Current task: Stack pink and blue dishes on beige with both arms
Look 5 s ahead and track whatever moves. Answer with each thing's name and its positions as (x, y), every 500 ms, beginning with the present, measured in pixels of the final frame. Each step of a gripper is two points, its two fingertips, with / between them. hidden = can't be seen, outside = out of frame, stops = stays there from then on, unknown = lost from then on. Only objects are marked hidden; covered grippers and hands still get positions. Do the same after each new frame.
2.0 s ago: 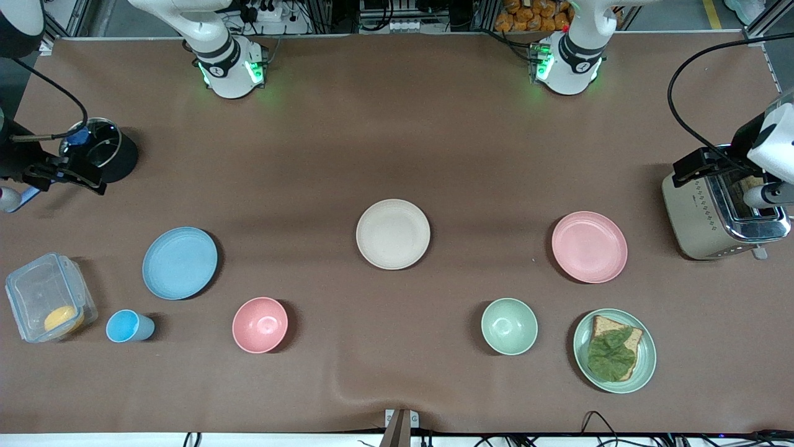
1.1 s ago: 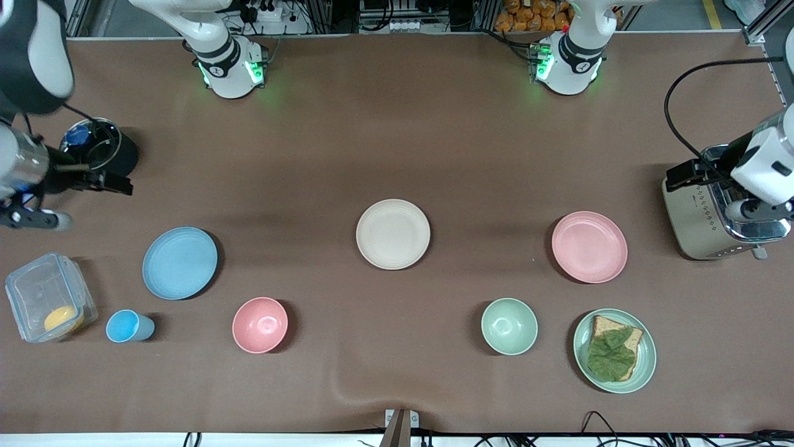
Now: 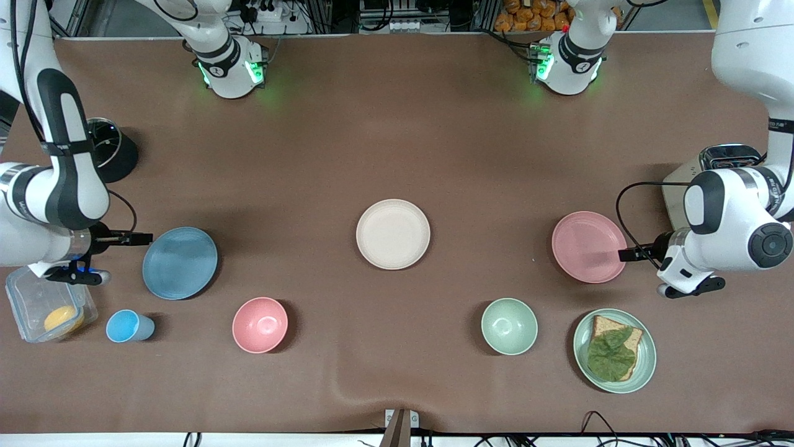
blue plate: (180, 263) (180, 263) (180, 263) (186, 260) (193, 257) (193, 256) (190, 253) (176, 238) (158, 217) (161, 212) (178, 216)
pink plate: (589, 246) (589, 246) (589, 246) (589, 246) (589, 246) (591, 251) (595, 256) (593, 258) (561, 249) (487, 236) (422, 218)
robot's left gripper: (621, 254)/(655, 247) (619, 252)/(650, 244) (614, 251)/(644, 243) (613, 250)/(641, 243) (614, 250)/(635, 244) (622, 248)/(625, 247) (623, 248)/(626, 248) (637, 251)/(639, 250) (603, 243)/(605, 243) (524, 225)/(526, 225) (451, 207)/(453, 206)
robot's right gripper: (115, 234)/(149, 237) (124, 246)/(156, 249) (128, 250)/(158, 251) (151, 251)/(158, 252) (157, 252)/(157, 252) (156, 253)/(156, 253) (151, 251)/(152, 251) (139, 237)/(140, 237) (109, 212)/(110, 212) (118, 209)/(119, 209) (145, 204)/(145, 204)

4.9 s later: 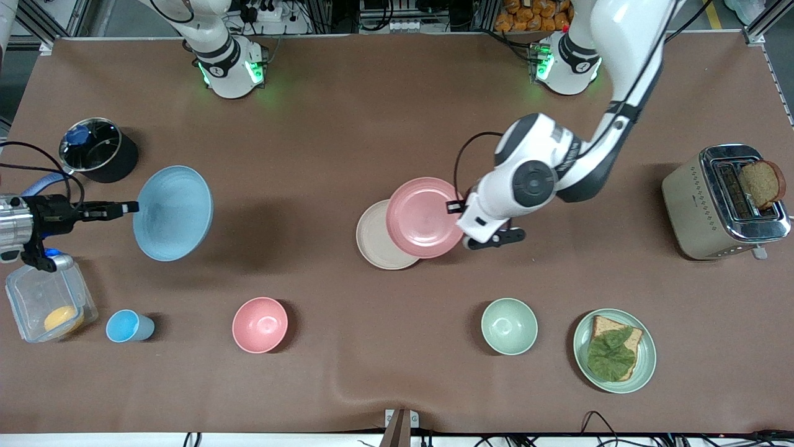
blue plate: (172, 212) (195, 228) (221, 244) (253, 250) (262, 239) (295, 228) (332, 221) (375, 223) (388, 223) stops
pink plate: (426, 217) (410, 222) (396, 226) (393, 231) stops
robot's left gripper: (462, 208)/(463, 207) (434, 211)/(436, 211) (430, 216)/(431, 216) (428, 220)/(430, 220) (421, 222)/(428, 220) (421, 237)/(451, 232) (471, 251)/(508, 243) (549, 245)/(593, 240) (597, 220)/(645, 210) (607, 218)/(655, 208) (621, 215)/(666, 203)
robot's right gripper: (137, 206)/(137, 206) (163, 206)/(163, 207) (199, 208)/(199, 208) (225, 212)/(226, 213) (228, 208)/(228, 209) (235, 206)/(236, 206) (296, 202)/(297, 203) (341, 203)/(342, 203) (352, 206)/(353, 206) (355, 209)/(356, 209) (359, 209)/(360, 209)

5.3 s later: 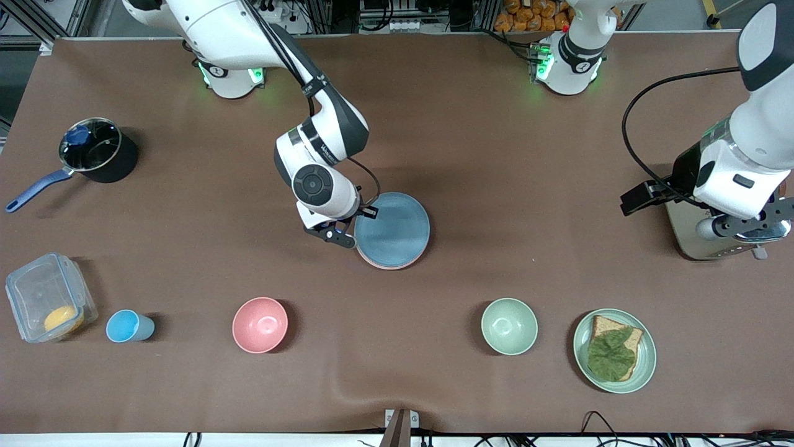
robot's left gripper: (625, 211)/(671, 198) (630, 201)/(677, 188) (632, 193)/(679, 180) stops
robot's right gripper: (355, 208)/(363, 211) (323, 204)/(356, 212) (221, 226)/(259, 225) (105, 216)/(151, 214) (61, 177)/(113, 172) (47, 177)/(100, 170) (46, 176)/(99, 171) (42, 169)/(96, 165) (53, 166)/(106, 160) (70, 164)/(123, 156) (68, 162)/(122, 155)

